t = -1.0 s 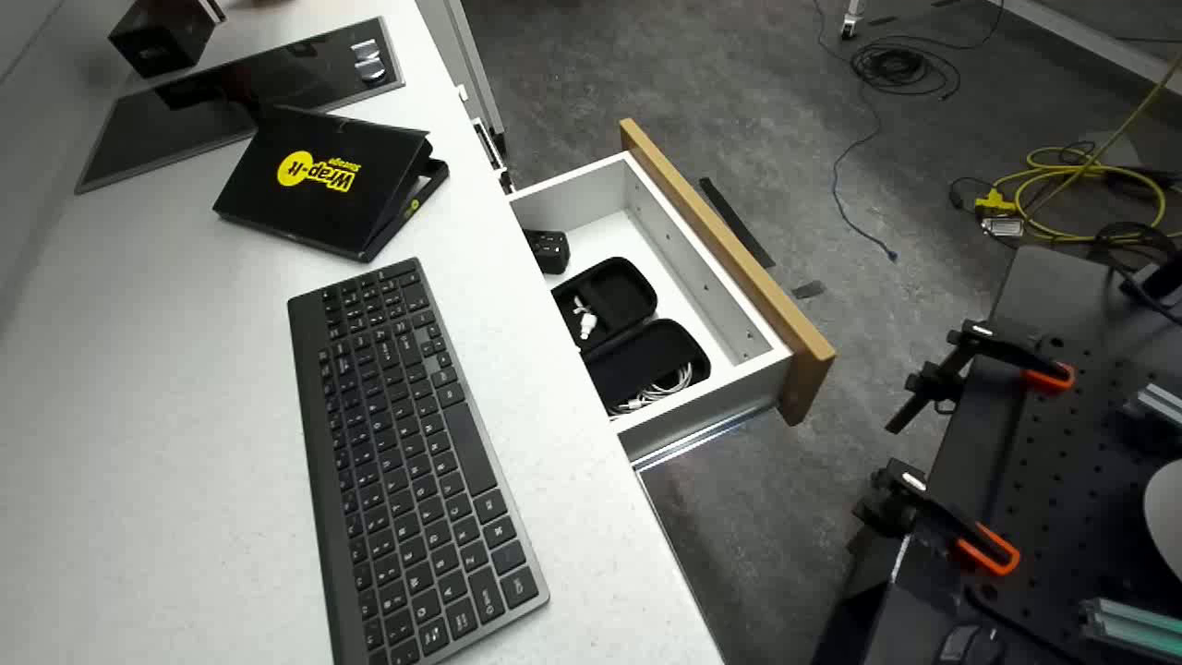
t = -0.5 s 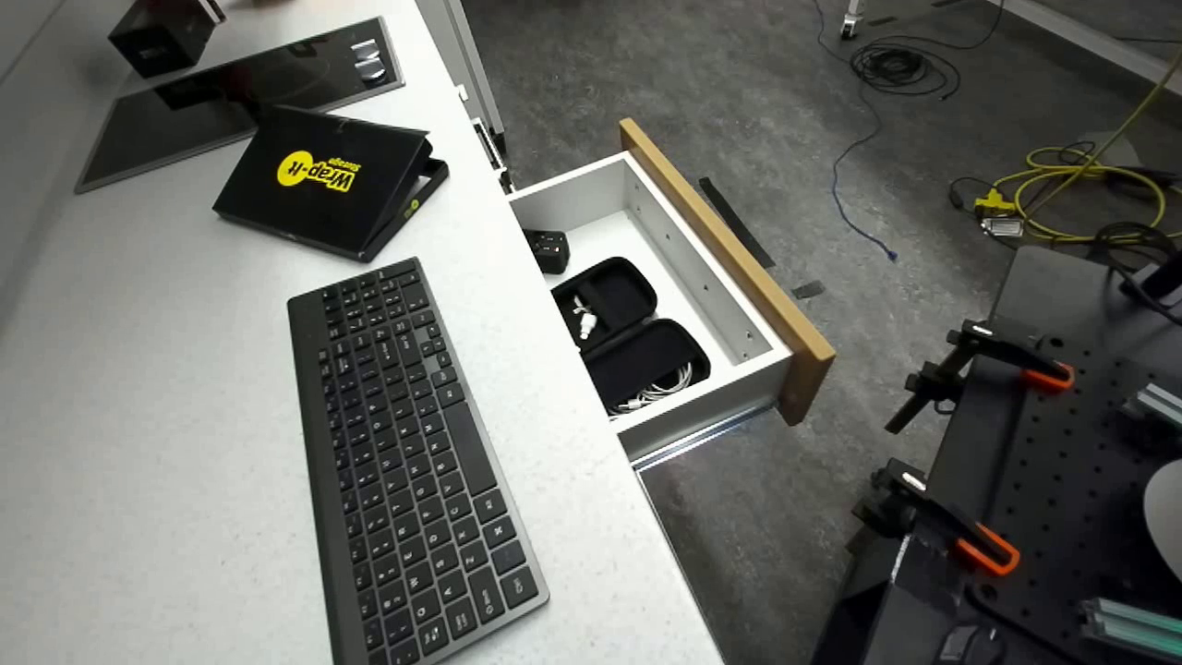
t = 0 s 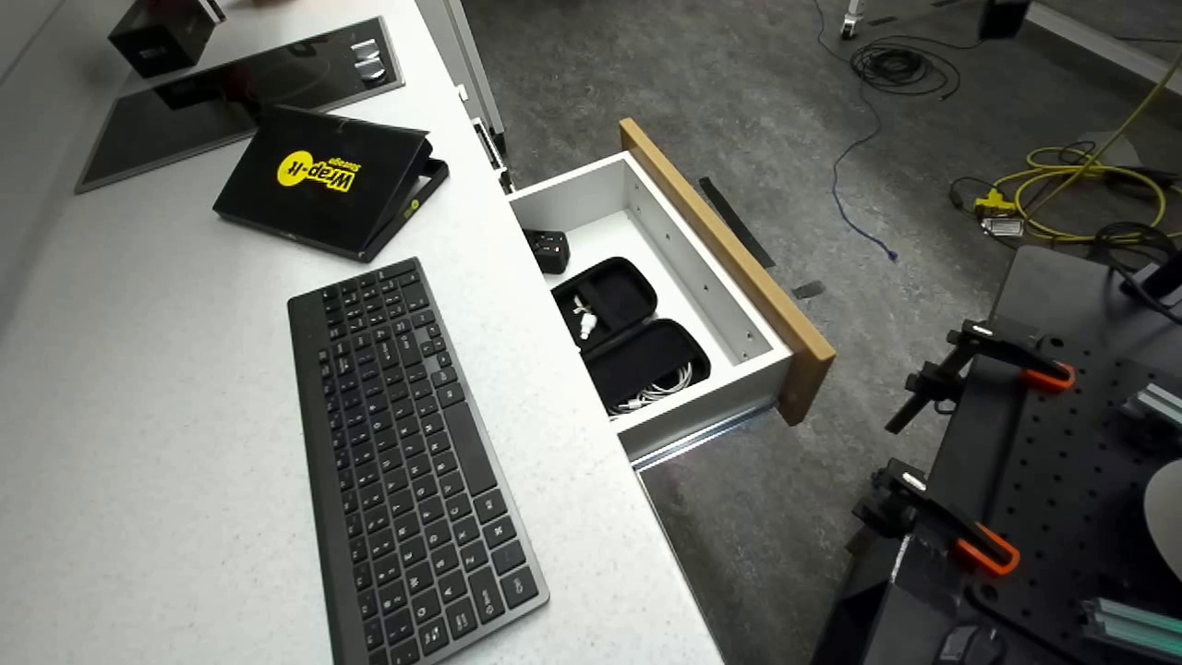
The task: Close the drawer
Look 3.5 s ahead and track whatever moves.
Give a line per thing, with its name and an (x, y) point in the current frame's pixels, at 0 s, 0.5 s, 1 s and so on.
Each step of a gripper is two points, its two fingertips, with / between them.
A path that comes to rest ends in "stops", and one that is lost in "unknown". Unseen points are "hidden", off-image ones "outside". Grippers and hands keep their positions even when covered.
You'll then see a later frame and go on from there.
white drawer with wooden front: (654, 305) (654, 305) (654, 305) (654, 305) (653, 305) (636, 312) (566, 340) (506, 364)
robot gripper: (994, 35)/(1001, 39) (889, 116)/(893, 120) (868, 118)/(874, 122) (803, 156)/(809, 161) (740, 192)/(748, 199) (696, 219)/(703, 227) (642, 261)/(649, 268) (589, 290)/(597, 297)

